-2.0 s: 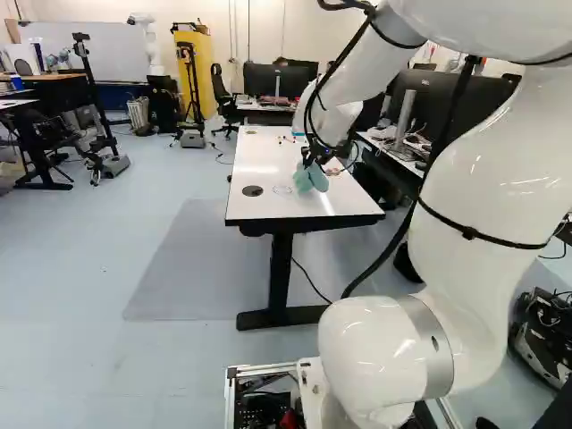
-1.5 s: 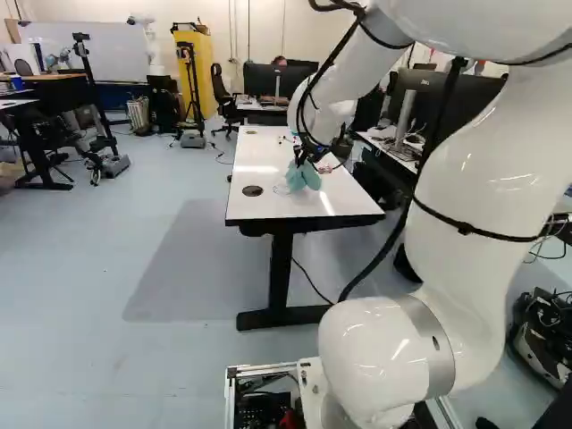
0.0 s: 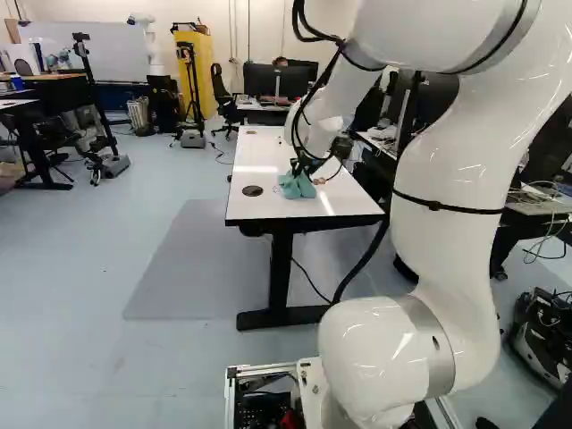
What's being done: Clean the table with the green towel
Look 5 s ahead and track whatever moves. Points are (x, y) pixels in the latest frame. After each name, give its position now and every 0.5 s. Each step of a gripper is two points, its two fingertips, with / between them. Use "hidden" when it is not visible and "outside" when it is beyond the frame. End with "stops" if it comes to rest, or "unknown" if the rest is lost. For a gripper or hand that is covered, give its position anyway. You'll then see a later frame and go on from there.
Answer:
green towel: (297, 185) (297, 186) (297, 187) (297, 188) (290, 188) (284, 188) (277, 188) (283, 188) (289, 189) (293, 188) (288, 183)
robot's right gripper: (296, 180)/(301, 180) (296, 181)/(301, 181) (296, 185)/(301, 185) (297, 186)/(301, 186) (296, 186)/(301, 186) (286, 184)/(290, 184) (275, 185)/(280, 185) (279, 191)/(284, 190) (291, 192)/(296, 191) (293, 186)/(298, 186) (287, 181)/(291, 181)

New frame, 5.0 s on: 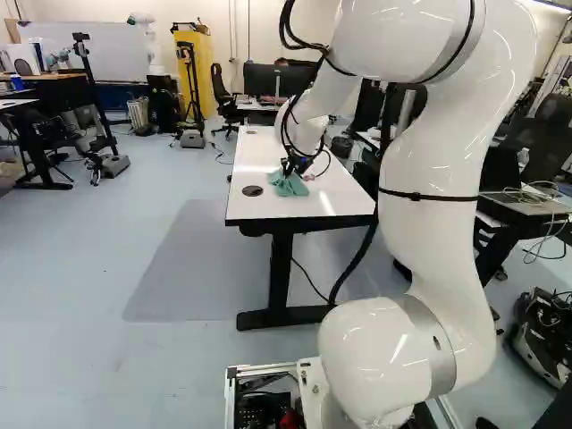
green towel: (288, 183) (278, 184) (278, 189) (282, 194) (290, 191) (293, 189) (296, 186) (302, 184) (305, 183) (307, 185) (309, 186)
robot's right gripper: (287, 181)/(291, 181) (276, 182)/(281, 181) (276, 187)/(280, 187) (282, 192)/(287, 191) (293, 190)/(298, 190) (295, 185)/(300, 185) (296, 181)/(300, 181) (301, 178)/(305, 178) (303, 177)/(308, 177) (303, 181)/(308, 181) (306, 181)/(311, 181)

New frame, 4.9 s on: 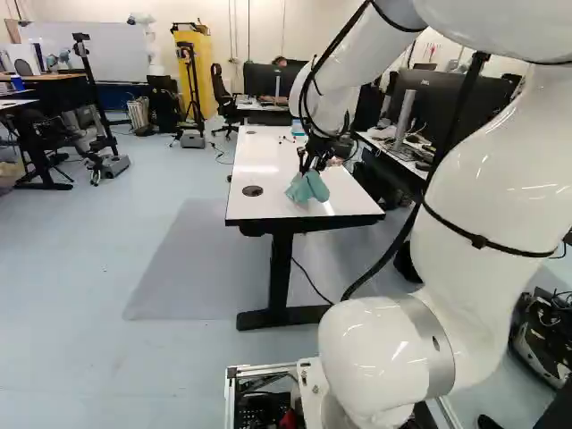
green towel: (307, 187) (317, 183) (324, 184) (313, 178) (306, 179) (299, 179) (293, 183) (290, 186) stops
robot's right gripper: (304, 182)/(310, 182) (314, 179)/(319, 179) (320, 179)/(325, 179) (308, 172)/(313, 172) (297, 171)/(302, 171) (295, 171)/(300, 171) (290, 175)/(295, 174) (289, 180)/(293, 180) (289, 182)/(294, 181) (290, 188)/(295, 188) (290, 190)/(295, 190)

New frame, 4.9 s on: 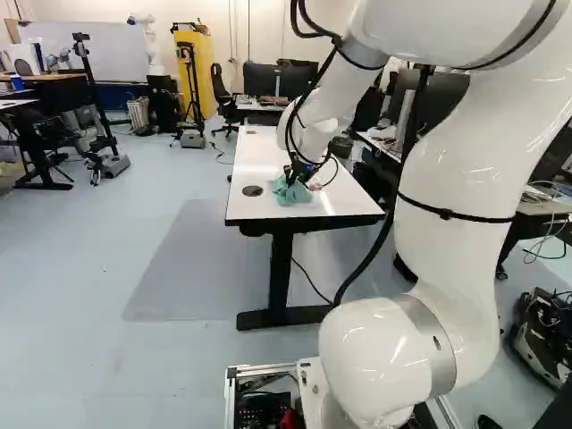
green towel: (291, 190) (290, 190) (281, 189) (273, 191) (277, 195) (287, 193) (293, 189) (288, 186) (280, 187) (276, 191) (280, 195)
robot's right gripper: (290, 190)/(295, 189) (289, 188)/(294, 188) (279, 186)/(284, 186) (271, 189)/(276, 188) (277, 193)/(282, 193) (289, 192)/(294, 191) (295, 186)/(300, 186) (288, 182)/(293, 182) (277, 183)/(282, 183) (274, 189)/(279, 189) (279, 195)/(284, 194)

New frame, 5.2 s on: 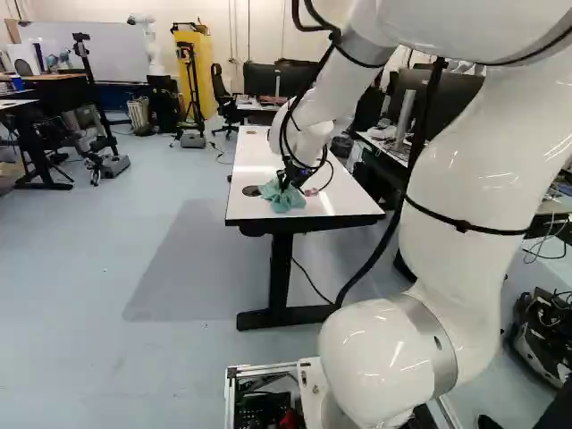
green towel: (282, 196) (288, 192) (290, 190) (293, 190) (297, 191) (301, 191) (305, 191) (318, 191) (331, 191) (343, 189) (353, 187)
robot's right gripper: (284, 195)/(289, 194) (289, 189)/(294, 189) (289, 185)/(294, 185) (291, 184)/(296, 183) (294, 186)/(300, 186) (297, 186)/(302, 186) (301, 185)/(307, 184) (315, 184)/(320, 184) (328, 185)/(334, 185) (340, 183)/(346, 184) (351, 181)/(357, 182)

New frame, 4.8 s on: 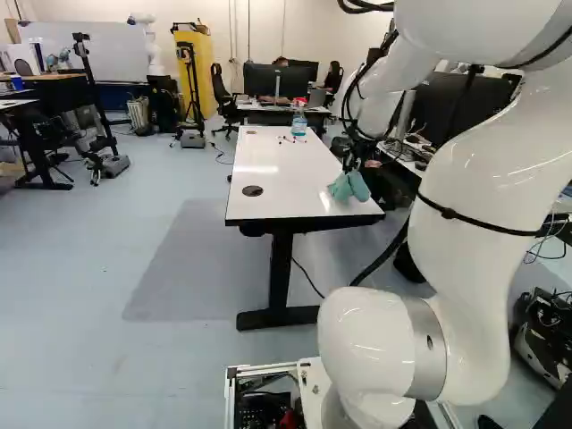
green towel: (349, 187) (359, 187) (355, 200) (353, 200) (353, 199) (353, 199) (353, 199) (353, 199) (353, 199) (353, 199) hidden
robot's right gripper: (346, 181)/(352, 182) (355, 182)/(361, 183) (350, 181)/(367, 183) (342, 176)/(378, 181) (341, 176)/(377, 181) (338, 177)/(373, 182) (331, 179)/(367, 183) (322, 181)/(357, 185) (312, 185)/(347, 187) (303, 189)/(339, 190) (297, 192)/(335, 193)

